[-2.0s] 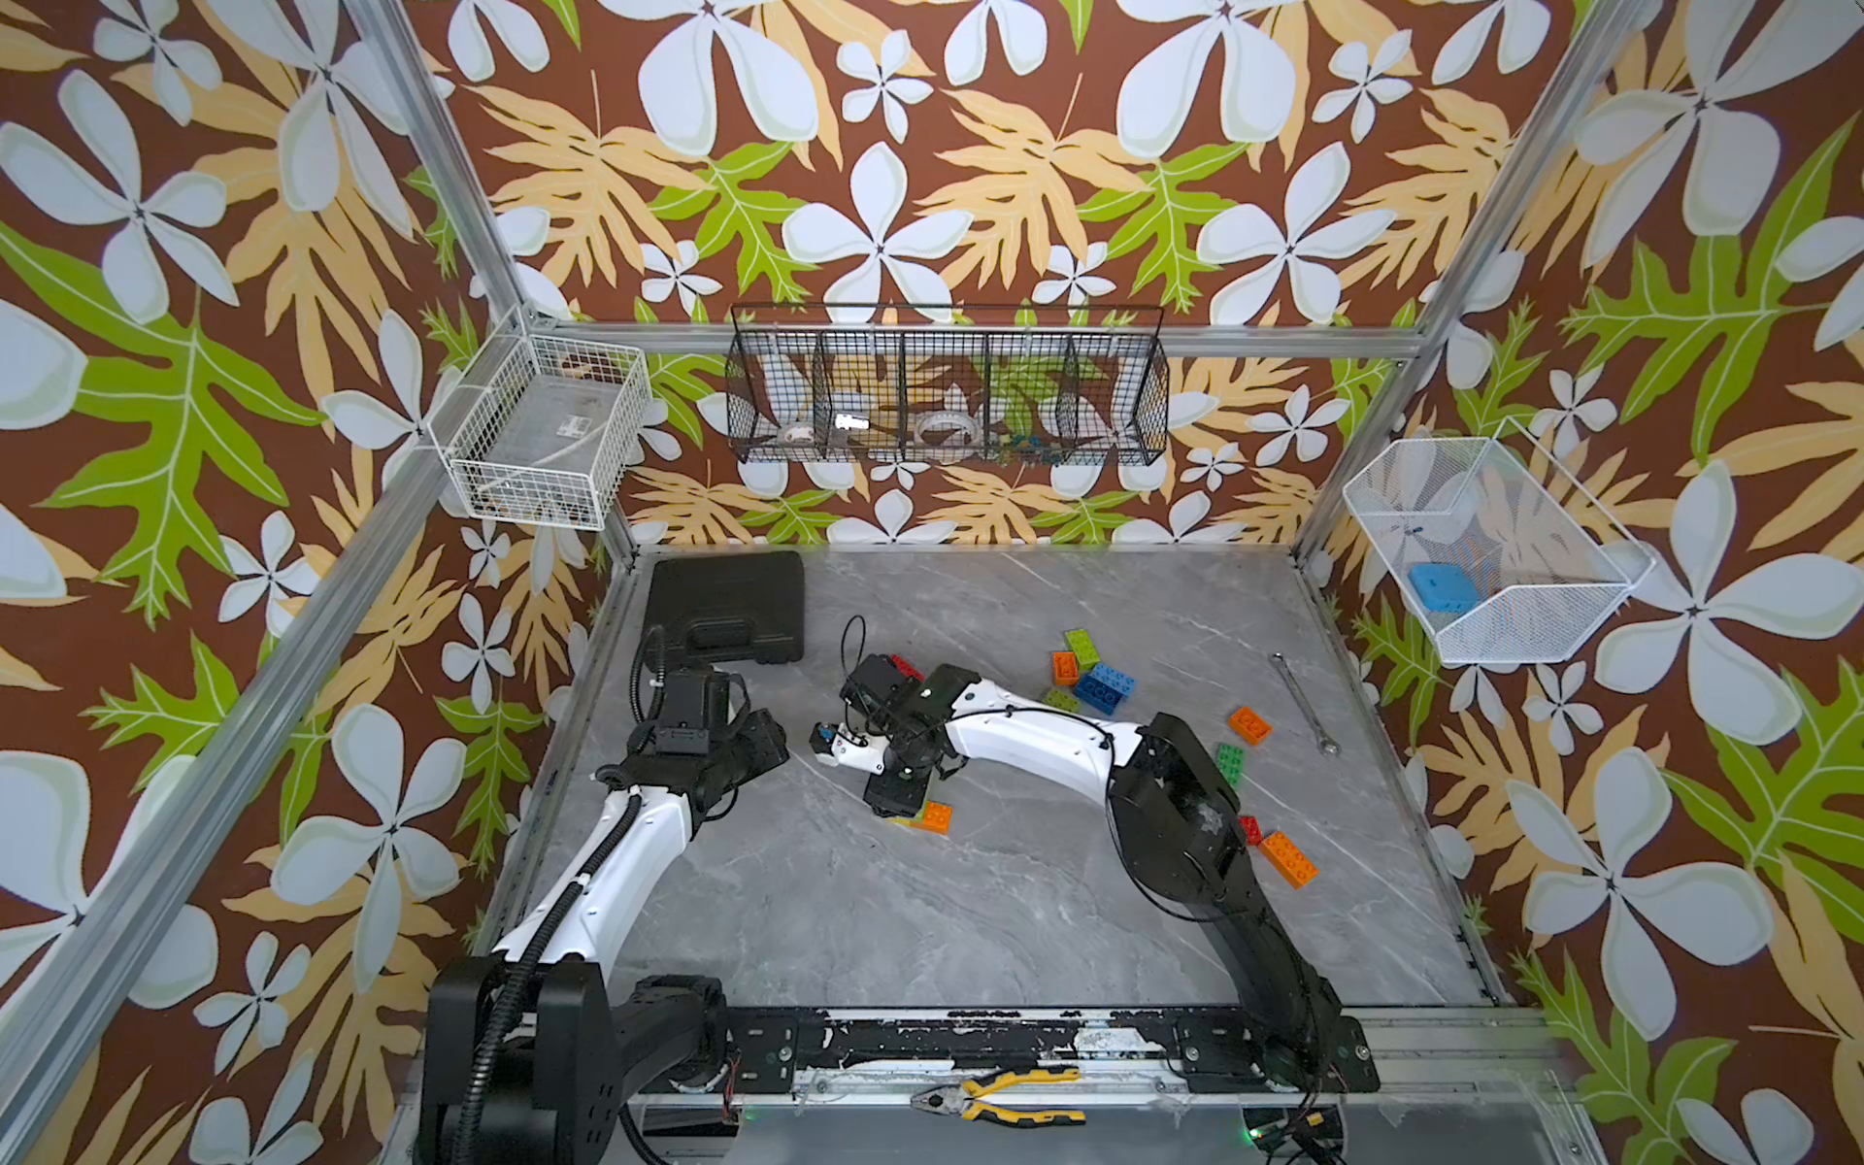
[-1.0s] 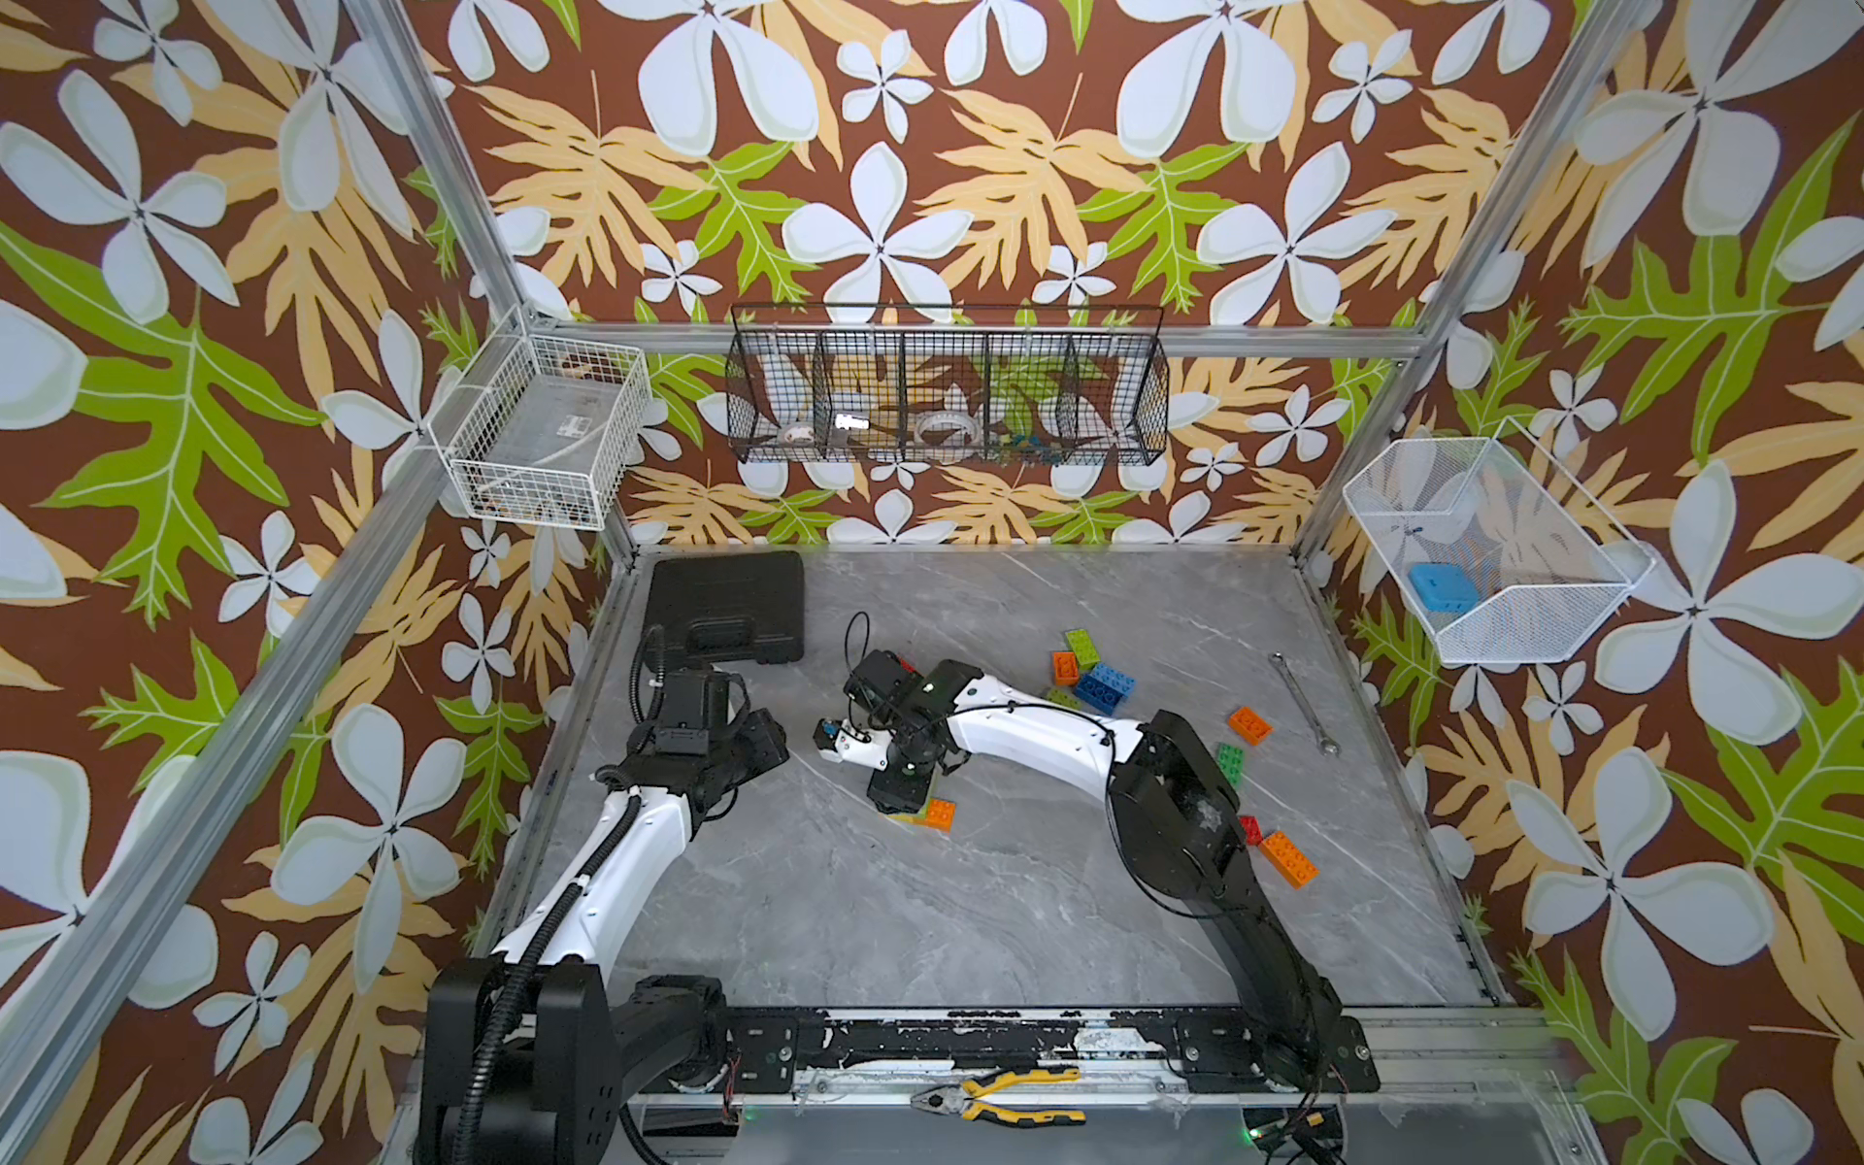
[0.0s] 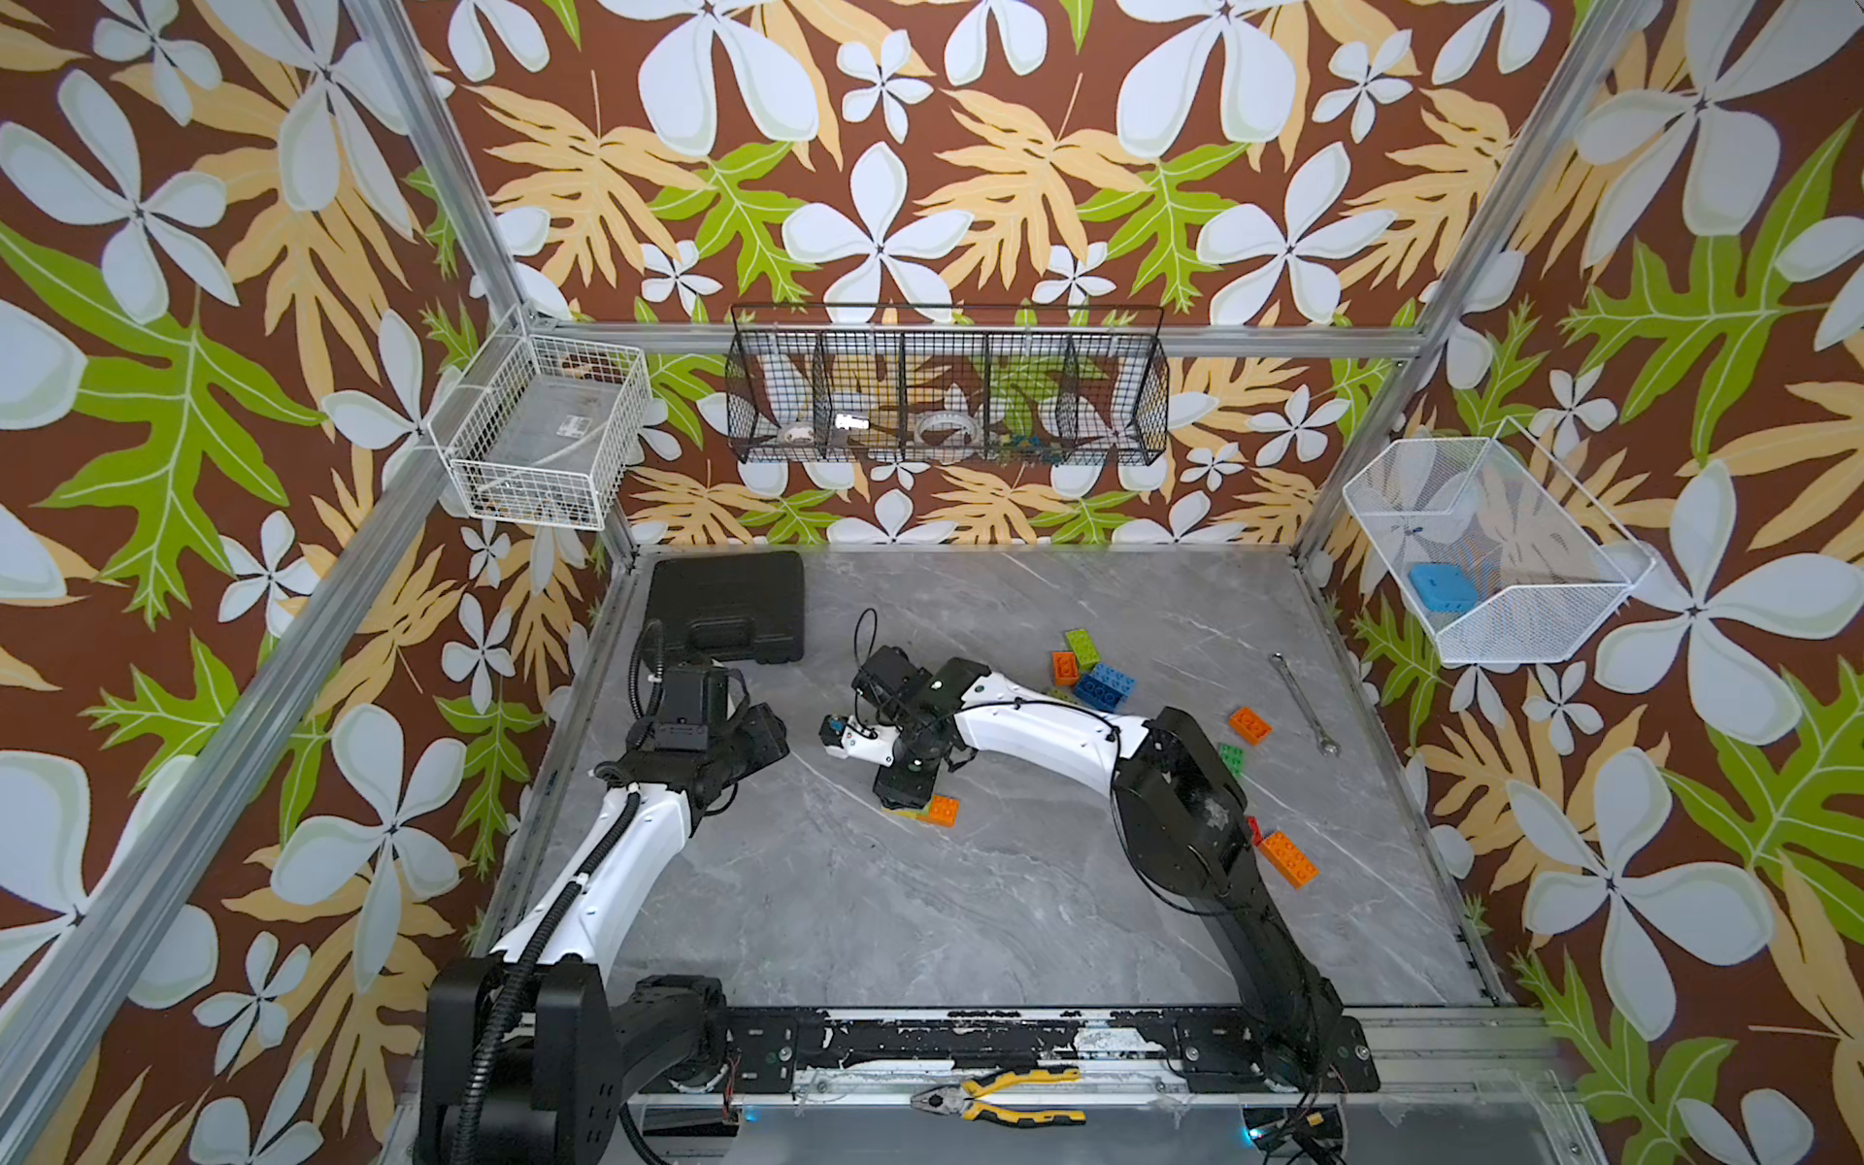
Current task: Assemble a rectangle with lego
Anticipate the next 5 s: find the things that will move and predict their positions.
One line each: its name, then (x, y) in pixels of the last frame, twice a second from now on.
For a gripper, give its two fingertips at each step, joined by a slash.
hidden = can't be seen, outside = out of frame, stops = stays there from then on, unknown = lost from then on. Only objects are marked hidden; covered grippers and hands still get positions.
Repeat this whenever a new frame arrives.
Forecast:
robot's left gripper: (749, 745)/(784, 727) (748, 745)/(783, 727) (748, 745)/(783, 726) (747, 742)/(782, 724) (775, 750)/(819, 733) (779, 744)/(825, 726) (782, 742)/(826, 725) (783, 717)/(826, 701) (819, 714)/(862, 702) stops
robot's right gripper: (892, 808)/(902, 775) (895, 809)/(904, 776) (894, 801)/(907, 758) (884, 774)/(906, 724) (890, 671)/(932, 652) (879, 679)/(914, 660) (899, 673)/(910, 667) (1003, 720)/(1017, 717) (1049, 812)/(1068, 818) (1017, 776)/(1054, 775) (1008, 824)/(1050, 806)

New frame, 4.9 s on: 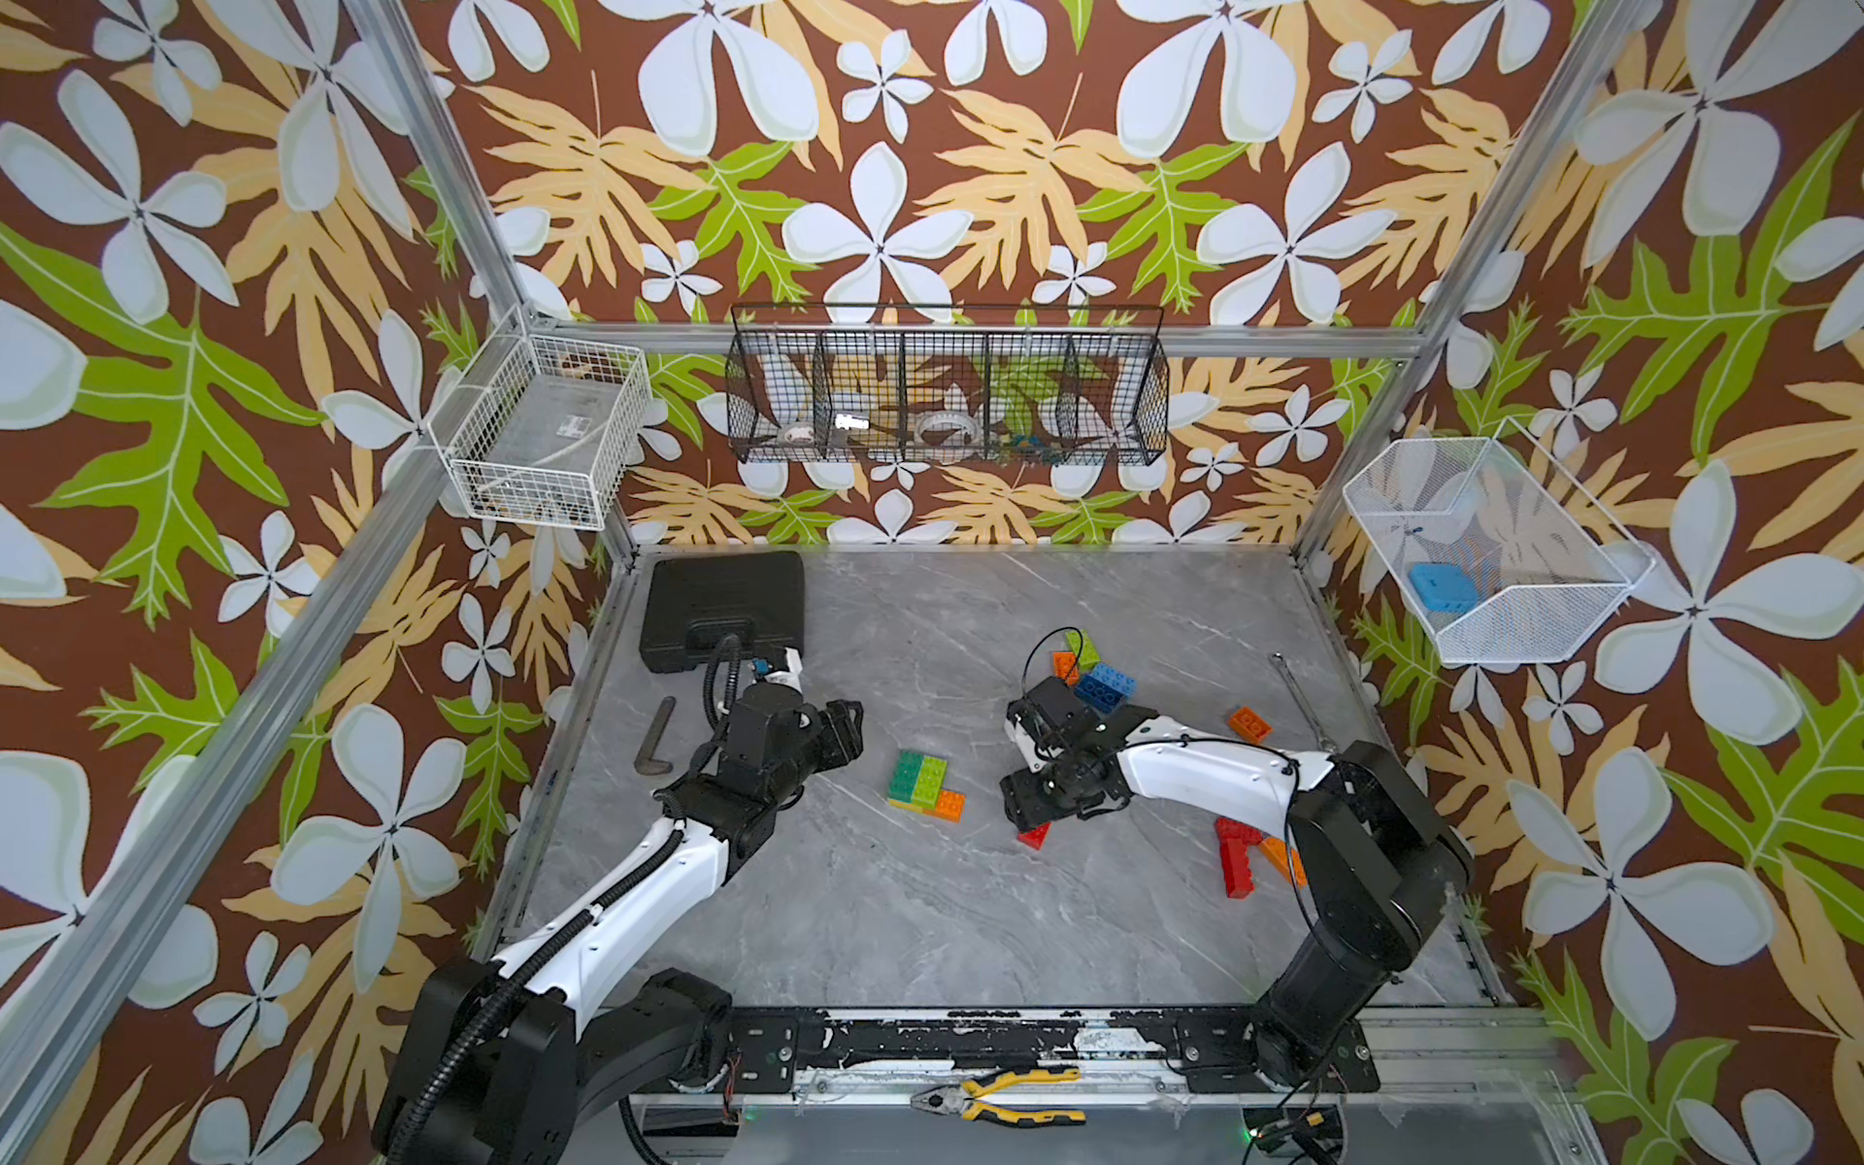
robot's left gripper: (818, 720)/(860, 708) (819, 721)/(861, 709) (820, 722)/(862, 710) (822, 719)/(864, 707) (790, 713)/(832, 697) (790, 726)/(831, 710) stops
robot's right gripper: (1008, 815)/(1050, 800) (1002, 843)/(1042, 816) (998, 868)/(1037, 830) (1000, 861)/(1029, 829) (974, 826)/(993, 798) (942, 813)/(956, 782) stops

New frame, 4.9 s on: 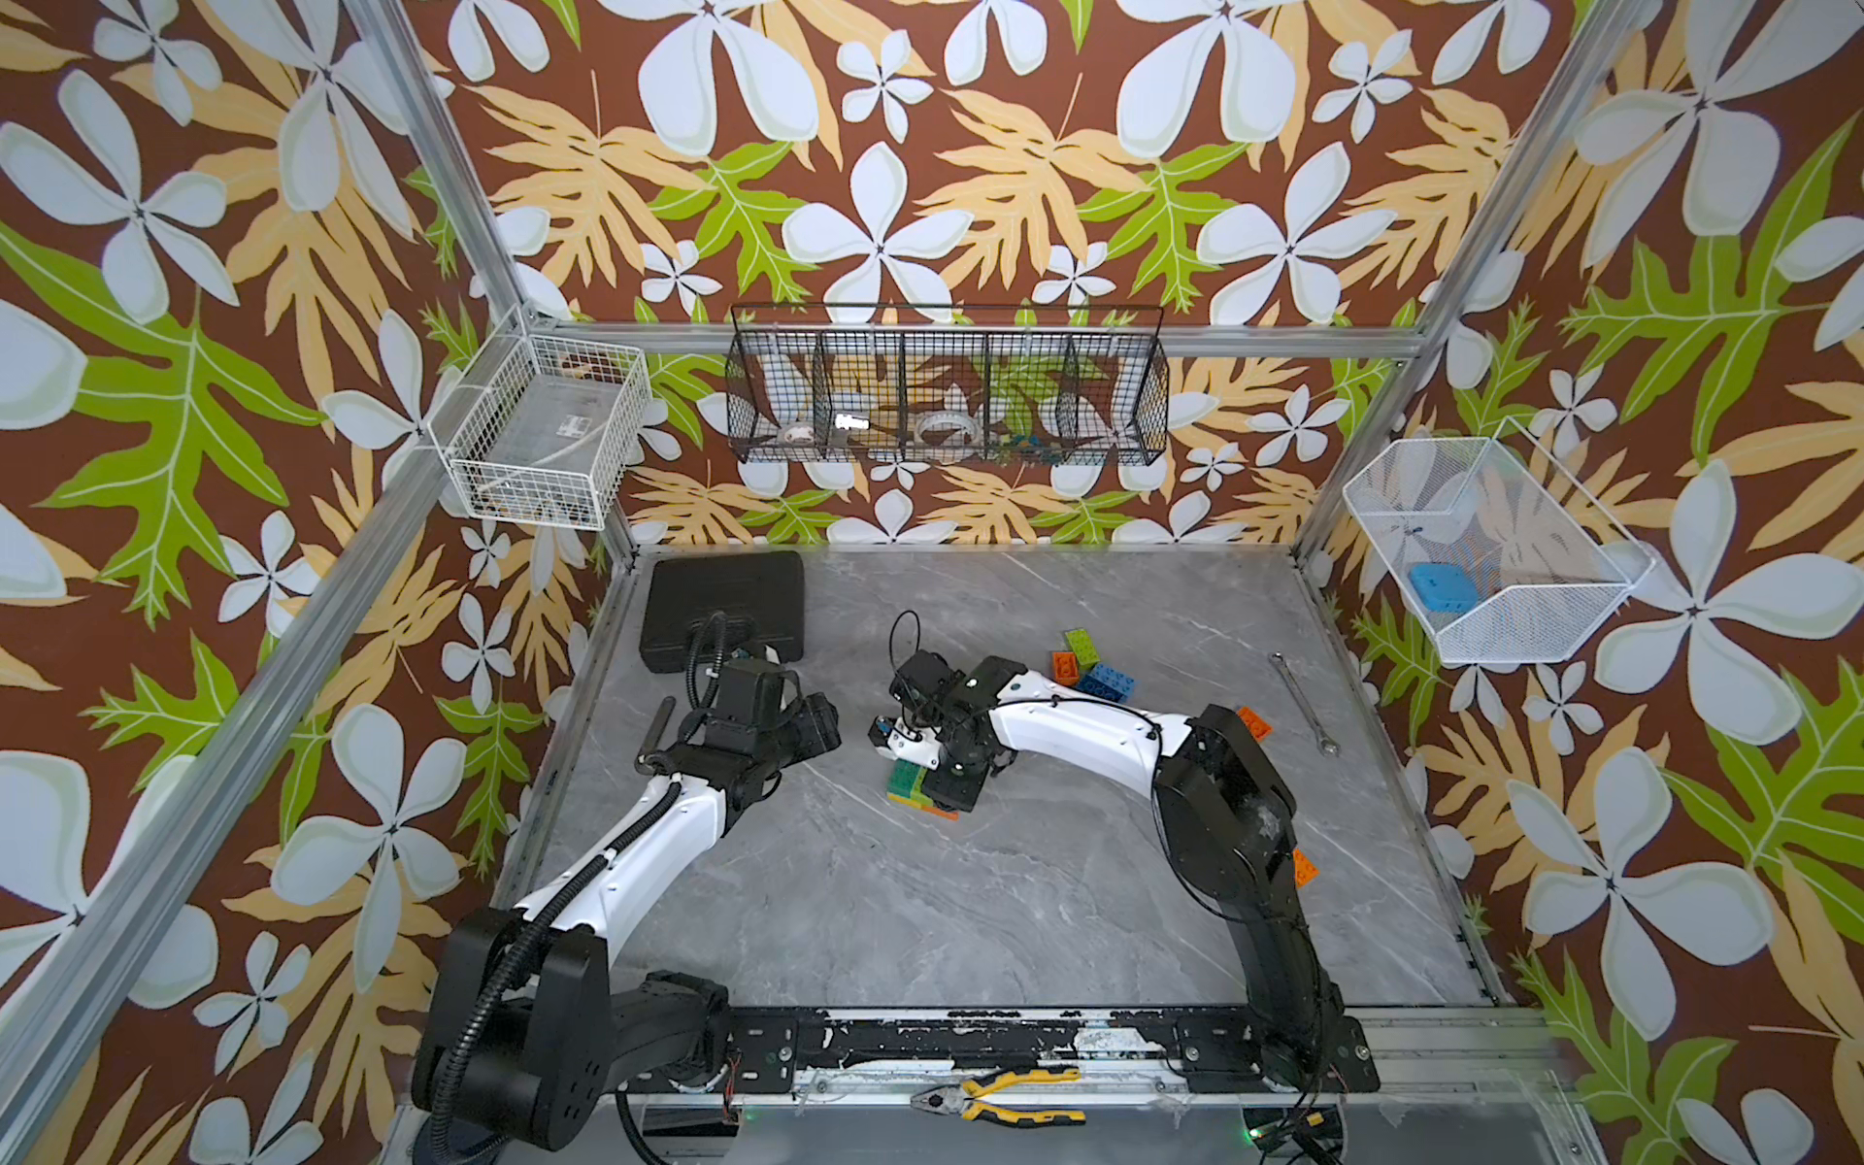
green, lime, yellow and orange lego assembly: (923, 781) (923, 781) (927, 777) (929, 775) (929, 775) (929, 776) (929, 778) (928, 778) (920, 778) (903, 778) (856, 779)
red lego brick: hidden hidden hidden hidden (955, 775) (955, 775) hidden hidden (946, 781) (929, 781) (884, 778)
robot's left gripper: (786, 730)/(835, 713) (786, 731)/(834, 714) (785, 730)/(834, 712) (813, 728)/(856, 715) (862, 727)/(902, 718) (863, 749)/(902, 740) (859, 757)/(898, 749) (856, 757)/(895, 748) (845, 745)/(889, 735) (833, 742)/(878, 734) (786, 734)/(835, 722)
robot's right gripper: (947, 810)/(958, 780) (944, 809)/(959, 771) (939, 803)/(961, 750) (968, 757)/(995, 744) (948, 756)/(957, 757) (918, 765)/(927, 765) (913, 785)/(921, 784) (907, 789)/(919, 786) (960, 789)/(1002, 802) (910, 769)/(949, 782) (839, 771)/(876, 781)

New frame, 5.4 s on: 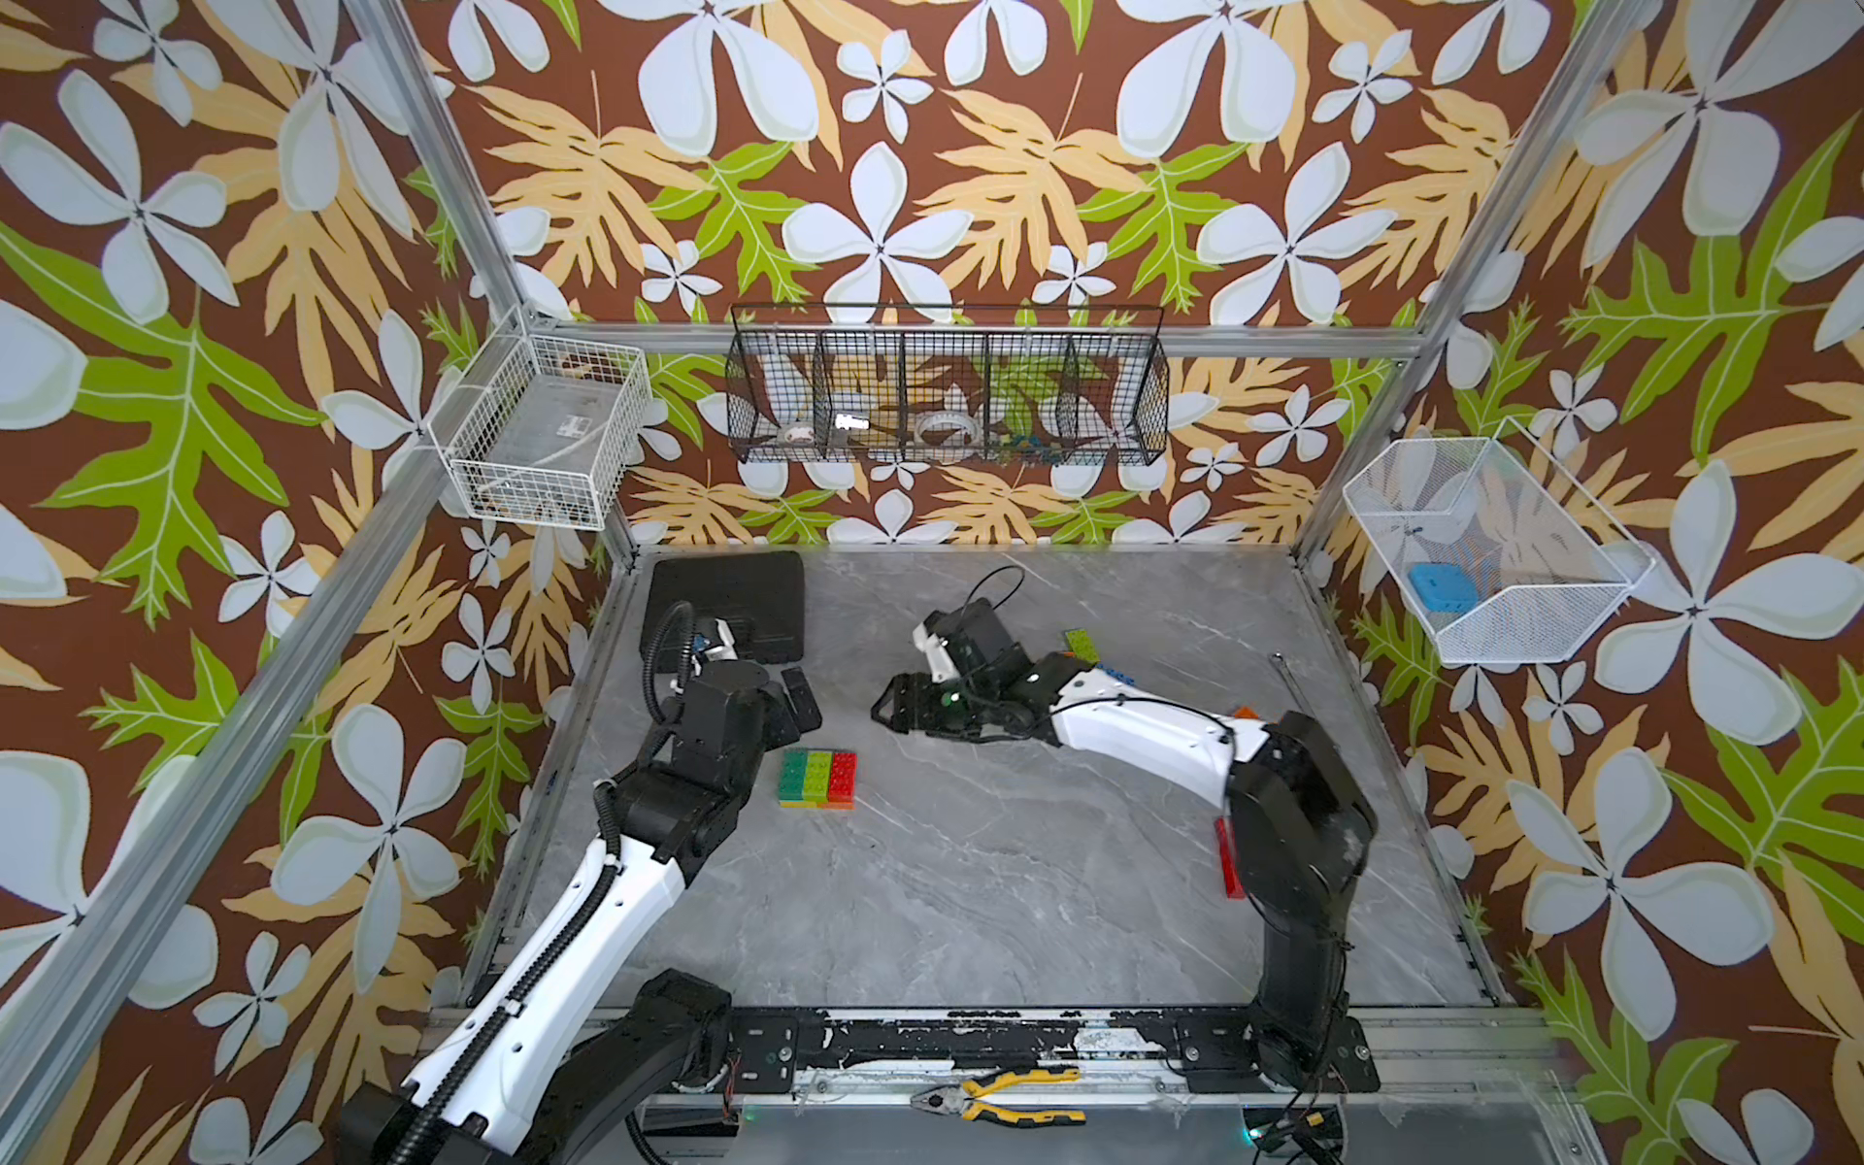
orange lego brick: hidden hidden hidden hidden (1063, 667) (1063, 667) (1063, 667) hidden hidden hidden (1025, 684)
robot's left gripper: (722, 700)/(798, 674) (922, 705)/(987, 709) (923, 725)/(985, 729) (905, 721)/(968, 724) (865, 713)/(928, 710) (856, 718)/(919, 714) (853, 717)/(916, 714) (843, 688)/(908, 685) (889, 720)/(951, 722) (886, 720)/(949, 723) (860, 706)/(923, 705)
robot's right gripper: (873, 715)/(913, 720) (1029, 692)/(1072, 686) (1029, 709)/(1069, 697) (1032, 733)/(1047, 728) (974, 776)/(989, 770) (959, 780)/(970, 769) (966, 806)/(985, 771) (1056, 709)/(1091, 700) (1044, 661)/(1077, 656) (1046, 672)/(1070, 669) (1044, 678)/(1056, 677)

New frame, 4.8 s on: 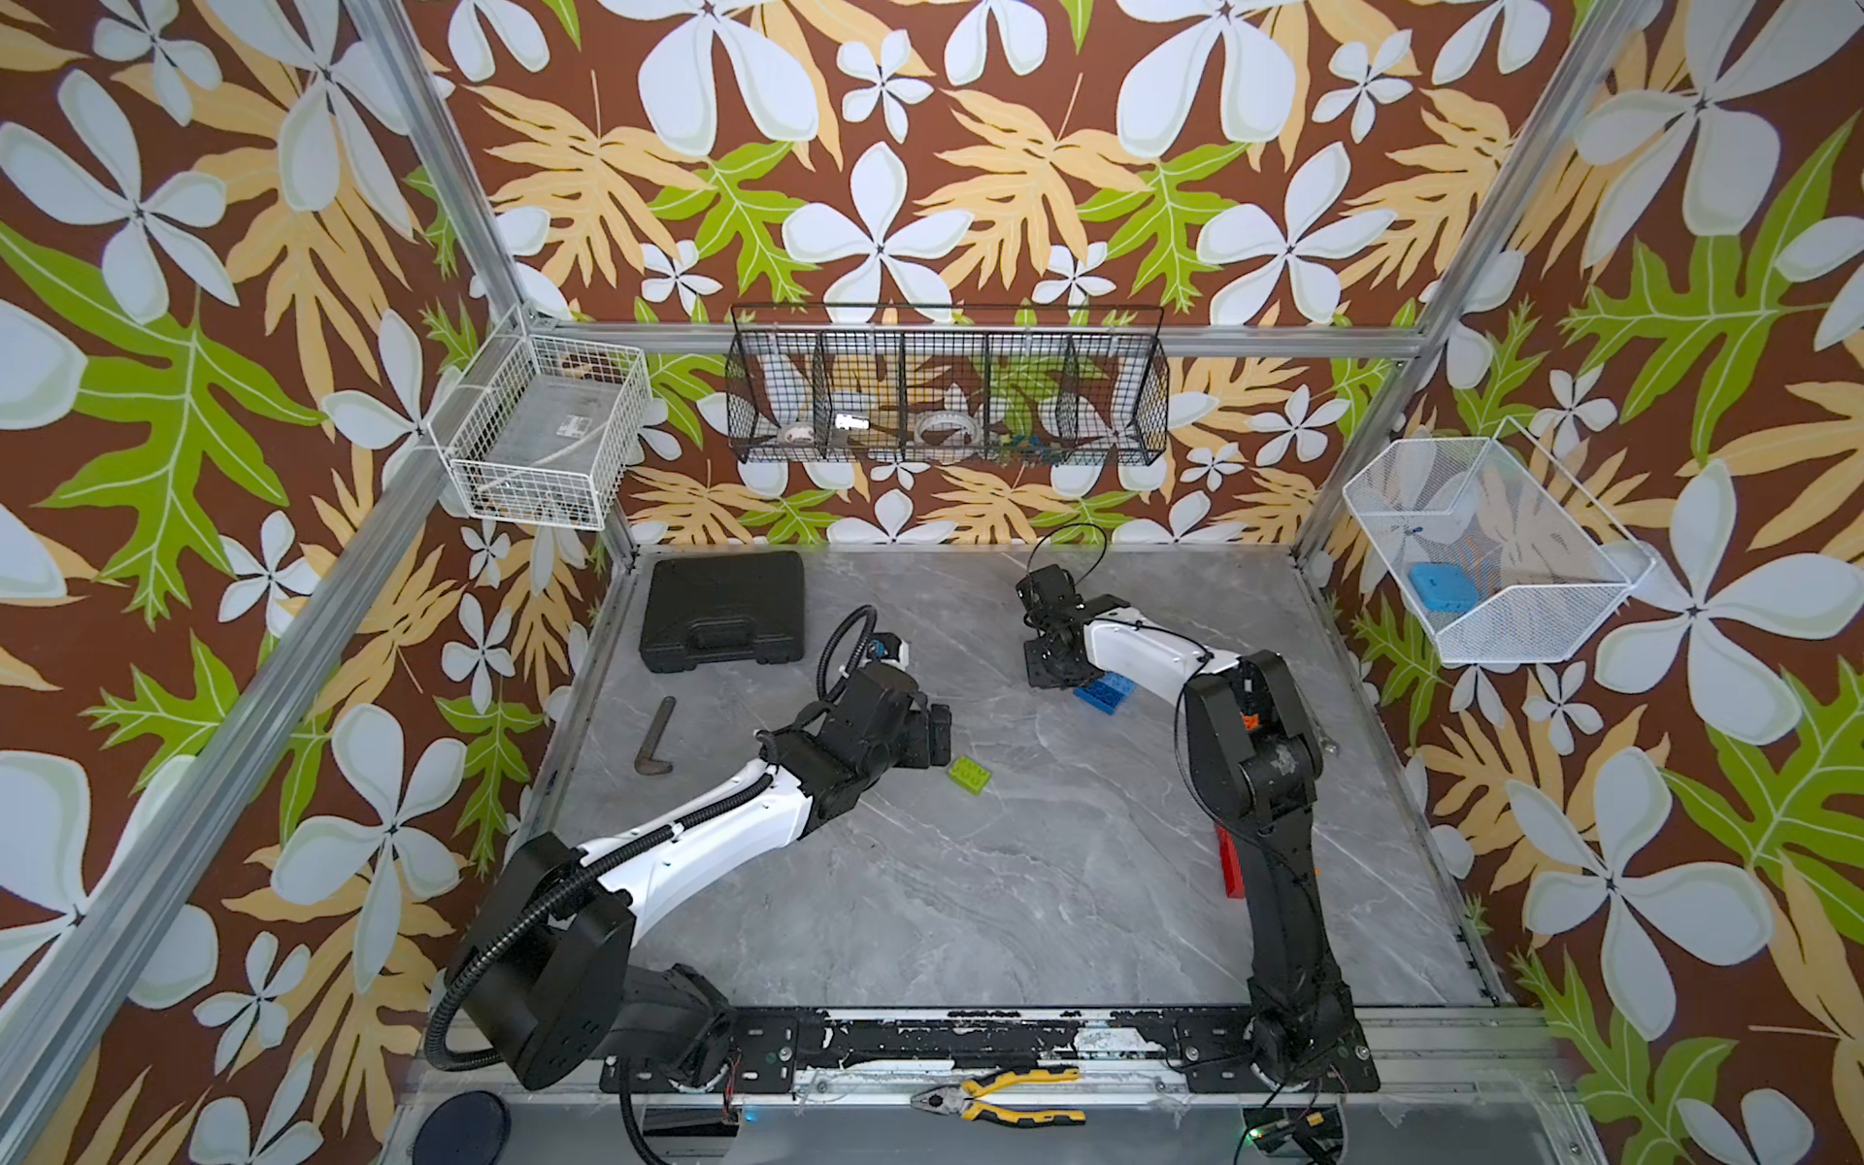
orange lego brick: hidden (1021, 688) (996, 714) (991, 715) (986, 716) hidden (1040, 824) hidden (1046, 798) (1084, 820) (1089, 829)
robot's left gripper: (885, 717)/(949, 719) (870, 705)/(932, 722) (953, 715)/(999, 757) (987, 713)/(1011, 742) (980, 705)/(1005, 733) (1032, 776)/(1064, 793) (1032, 816)/(1063, 833) (1038, 782)/(1073, 799) (1006, 734)/(1031, 741) (967, 730)/(1000, 737) (948, 716)/(990, 725)
robot's right gripper: (1051, 673)/(1064, 671) (1010, 702)/(1019, 704) (993, 720)/(997, 725) (986, 734)/(989, 739) (1014, 706)/(1025, 726) (1147, 694)/(1171, 719) (1159, 712)/(1189, 733) (1138, 737)/(1172, 748) (1101, 780)/(1133, 786) (1056, 784)/(1097, 781) (1056, 827)/(1099, 815)

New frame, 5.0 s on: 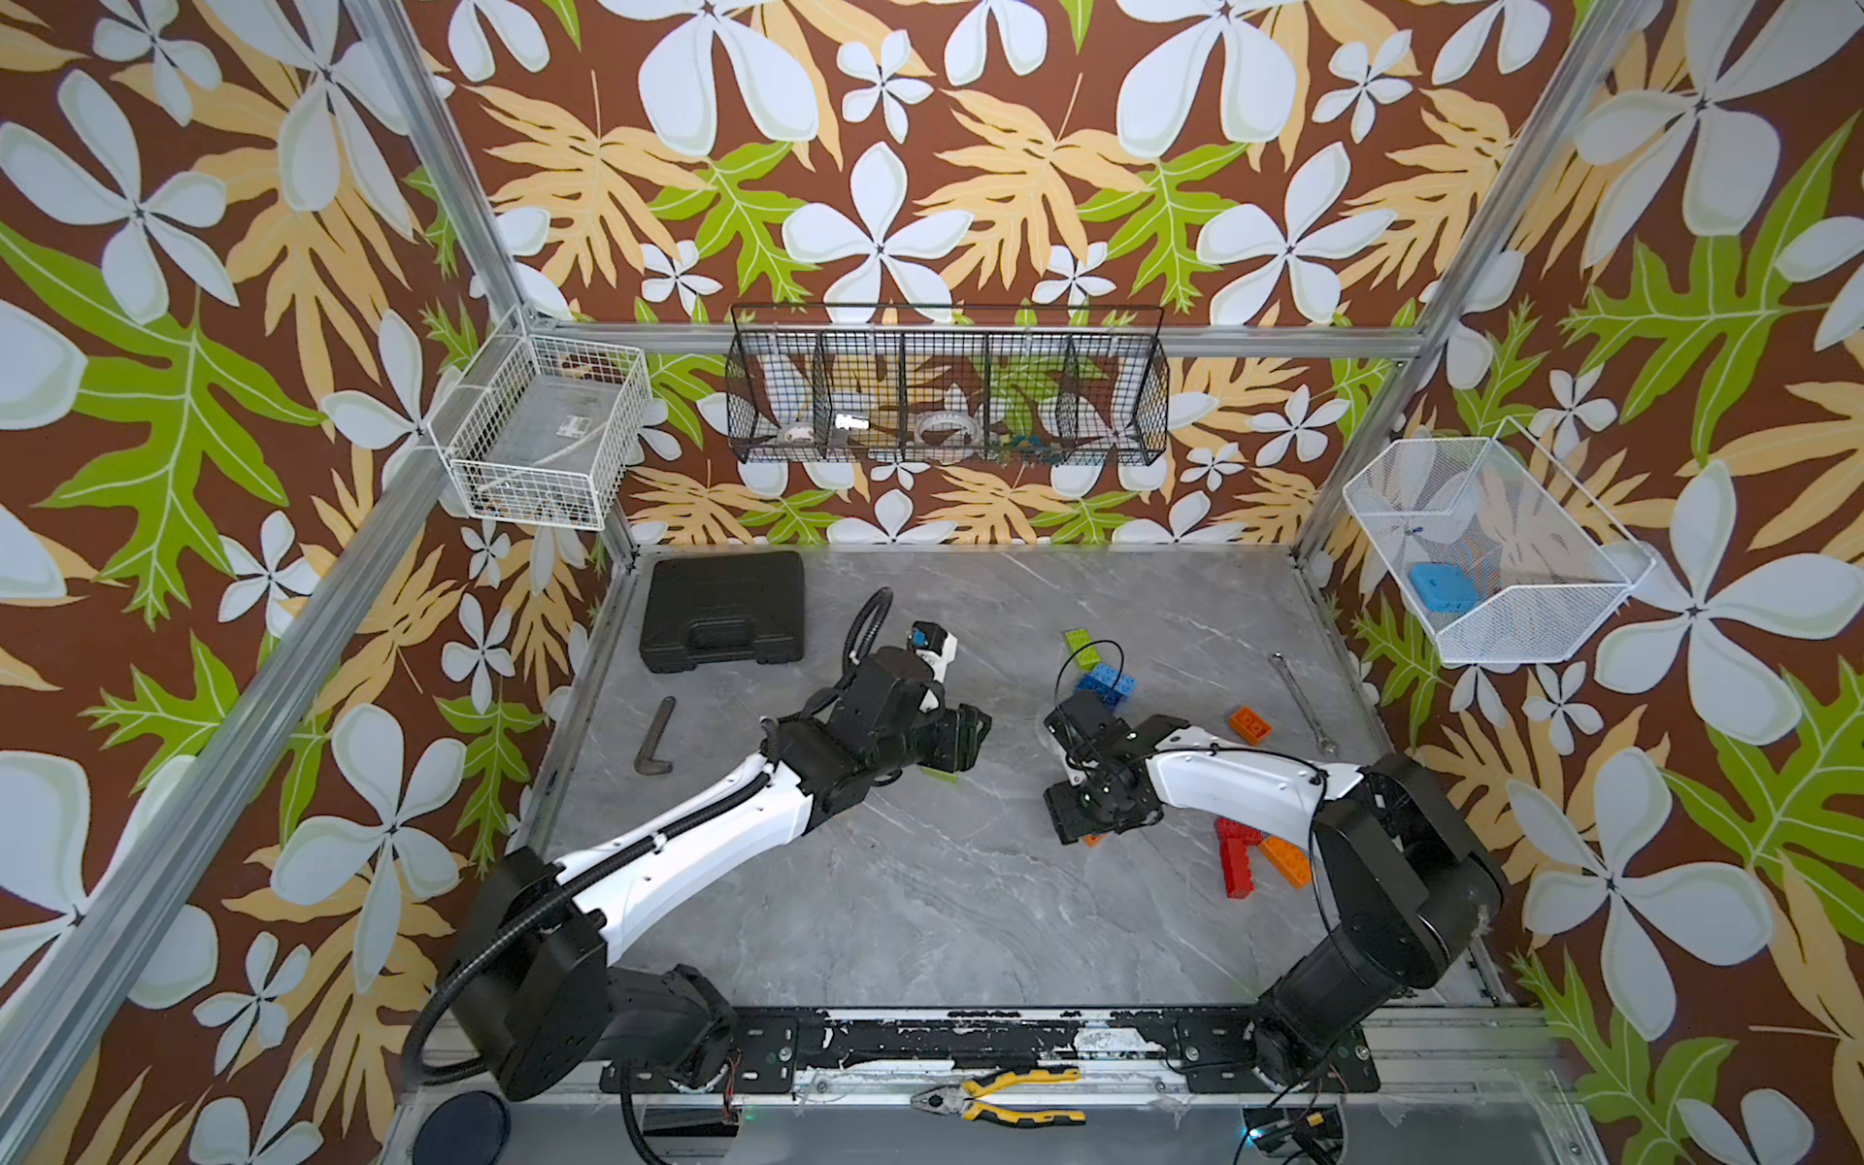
orange lego brick: (1089, 830) (1047, 794) (1005, 757) (998, 760) (1001, 760) hidden hidden (1028, 811) (1028, 806) (1028, 801) (1011, 788)
robot's left gripper: (943, 713)/(988, 722) (911, 699)/(961, 712) (979, 757)/(1024, 804) (998, 746)/(1023, 779) (1005, 740)/(1028, 772) (1009, 736)/(1041, 750) (1011, 807)/(1045, 820) (1010, 800)/(1051, 816) (983, 740)/(1030, 751) (844, 714)/(887, 708) (849, 702)/(891, 700)
robot's right gripper: (1057, 828)/(1098, 815) (1030, 786)/(1041, 787) (996, 747)/(1001, 754) (988, 761)/(991, 767) (985, 753)/(993, 769) (1103, 704)/(1128, 726) (1124, 744)/(1154, 761) (1121, 746)/(1150, 759) (1096, 779)/(1129, 779) (1022, 803)/(1062, 808) (1001, 796)/(1034, 803)

